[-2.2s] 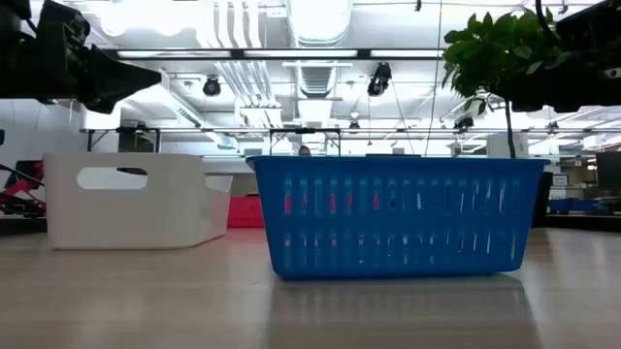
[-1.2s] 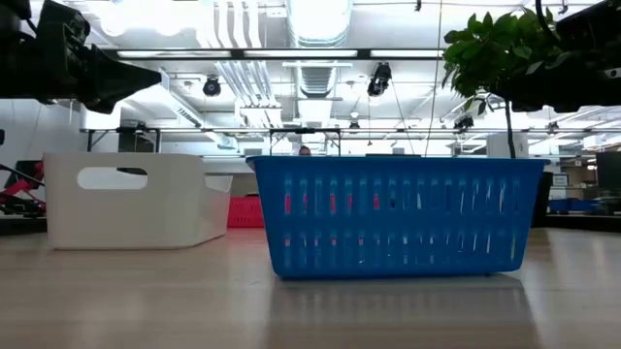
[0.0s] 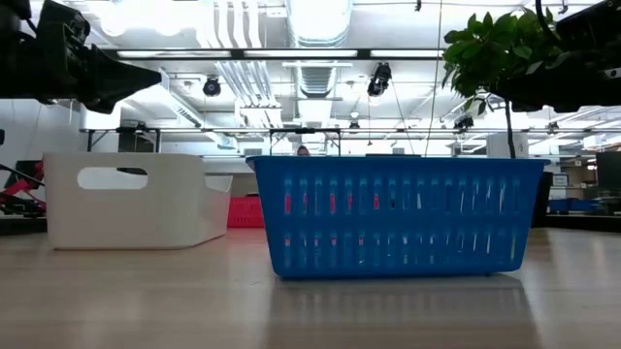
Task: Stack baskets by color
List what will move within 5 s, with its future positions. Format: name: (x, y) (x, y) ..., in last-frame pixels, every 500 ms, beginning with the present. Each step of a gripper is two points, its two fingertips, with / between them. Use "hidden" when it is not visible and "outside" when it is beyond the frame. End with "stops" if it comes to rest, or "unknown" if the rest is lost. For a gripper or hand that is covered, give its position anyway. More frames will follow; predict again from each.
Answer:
robot's left gripper: (161, 88)/(161, 88) (161, 88)/(161, 88) (156, 39)/(156, 39) outside outside outside (324, 44)/(324, 44) (320, 91)/(321, 89) (350, 134)/(353, 131) (348, 180)/(350, 182) (339, 193)/(340, 194)
robot's right gripper: (496, 108)/(490, 109) (496, 108)/(490, 109) (485, 96)/(481, 98) (479, 33)/(477, 36) (477, 20)/(477, 20) (476, 22)/(476, 22) (481, 9)/(481, 9) (465, 20)/(465, 20) (464, 21)/(464, 21) (463, 25)/(463, 25) (462, 27)/(462, 27)

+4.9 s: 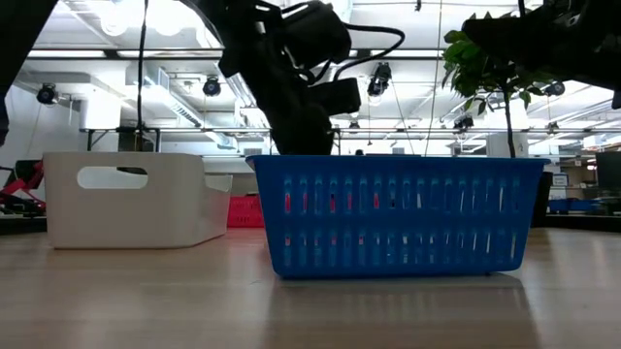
red slotted basket: (332, 217) (332, 217) (332, 217) (331, 208) (325, 165) (276, 133) (261, 144) (255, 164) (249, 185) (249, 192) (250, 208)
robot's left gripper: (337, 196)/(337, 197) (343, 169)/(345, 168) (341, 196)/(342, 197) (342, 196)/(342, 196) (343, 140)/(343, 140) (290, 106)/(290, 106) (263, 156)/(263, 156) (264, 167)/(264, 167) (263, 174)/(263, 175) (264, 170)/(263, 173) (257, 166)/(256, 168)
robot's right gripper: (462, 27)/(462, 27) (462, 28)/(462, 28) (462, 29)/(462, 29) (462, 29)/(462, 29) (462, 31)/(462, 31) (461, 32)/(461, 32) (461, 32)/(461, 32) (461, 33)/(461, 33) (461, 33)/(461, 33) (461, 33)/(461, 33) (460, 41)/(460, 41)

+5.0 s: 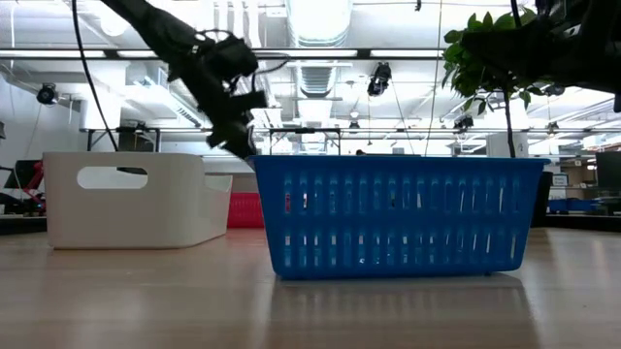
robot's left gripper: (257, 166)/(256, 168) (278, 99)/(278, 99) (285, 52)/(285, 52) (273, 2)/(273, 2) (179, 17)/(179, 17) (141, 30)/(141, 30) (161, 22)/(161, 22) (159, 71)/(159, 71) (133, 56)/(133, 55) (104, 129)/(85, 121) (148, 143)/(118, 136)
robot's right gripper: (460, 41)/(460, 41) (458, 66)/(458, 66) (444, 90)/(444, 90) (449, 64)/(449, 64) (466, 46)/(466, 46) (464, 49)/(464, 49) (452, 29)/(452, 29) (430, 7)/(430, 7) (425, 19)/(425, 19) (425, 27)/(425, 27) (426, 26)/(426, 26)

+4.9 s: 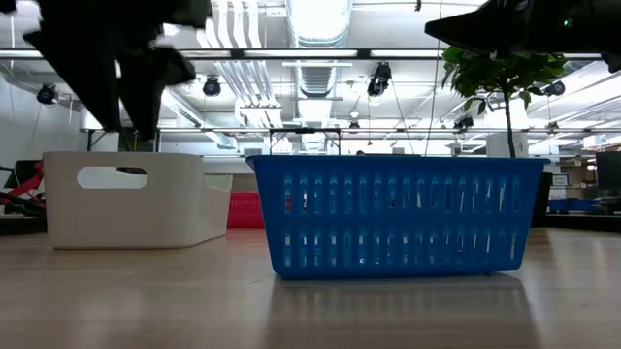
white bin with handles: (137, 201) (137, 201) (149, 164) (161, 128) (161, 122) (152, 136) (143, 150) (143, 158) (141, 162) (139, 165) (138, 173)
robot's left gripper: (144, 137)/(113, 128) (148, 185)/(123, 183) (135, 182)/(135, 182) (142, 97)/(142, 97) (154, 71)/(154, 71) (152, 92)/(152, 92) (143, 132)/(143, 132) (140, 143)/(140, 143) (139, 146)/(139, 146) stops
robot's right gripper: (425, 27)/(425, 27) (426, 27)/(426, 27) (425, 31)/(425, 31) (425, 34)/(425, 34) (425, 38)/(425, 38) (425, 42)/(425, 42) (425, 43)/(425, 43) stops

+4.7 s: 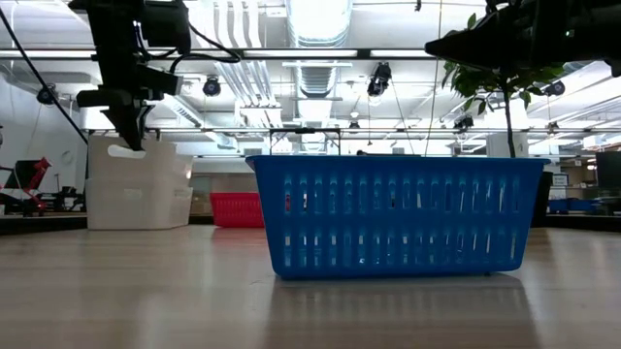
white bin with handles: (139, 166) (138, 179) (137, 191) stops
blue slotted basket: (398, 216) (398, 216) (398, 216) (398, 216) (398, 216) (398, 216) (398, 216) (398, 216) (398, 216) (380, 215) (345, 178)
robot's left gripper: (137, 148)/(137, 148) (136, 150)/(133, 151) (153, 141)/(150, 143) (239, 68)/(239, 66) (251, 68)/(251, 65) (250, 62)/(249, 62) (253, 50)/(253, 53) (252, 39)/(253, 42) (240, 19)/(240, 23) (230, 16)/(231, 20) (215, 11)/(216, 14)
robot's right gripper: (425, 47)/(425, 47) (425, 48)/(425, 48) (426, 48)/(426, 48) (425, 44)/(425, 44) (386, 31)/(386, 31) (379, 51)/(379, 51) (383, 69)/(382, 71) (388, 99)/(383, 115) (381, 159)/(376, 167) (366, 196)/(363, 200) (354, 154)/(354, 154)

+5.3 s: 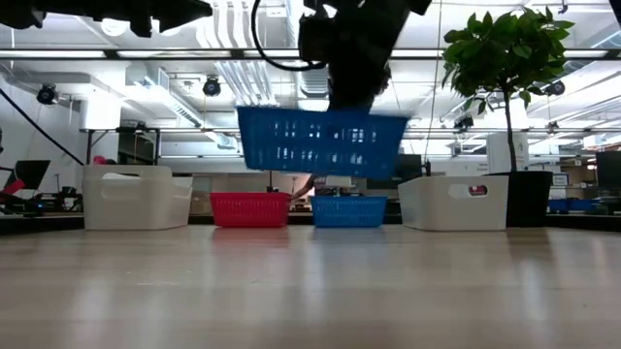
blue slotted basket: (322, 142) (319, 127) (331, 139) (341, 165) (341, 184) (342, 199) (343, 208) stops
robot's left gripper: (211, 8)/(212, 11) (214, 12)/(215, 15) (212, 9)/(213, 13) (211, 11)/(213, 14) (210, 10)/(212, 13) (210, 9)/(212, 13) (210, 9)/(212, 13) (210, 9)/(212, 13) (219, 18)/(220, 23) (242, 40)/(243, 42) (240, 117)/(244, 107)
robot's right gripper: (328, 130)/(328, 130) (325, 111)/(325, 111) (335, 121)/(335, 121) (341, 147)/(341, 147) (342, 165)/(341, 164) (341, 157)/(341, 153) (334, 174)/(334, 174) (331, 152)/(331, 152) (318, 122)/(318, 122) (325, 131)/(325, 131) (345, 56)/(345, 56)

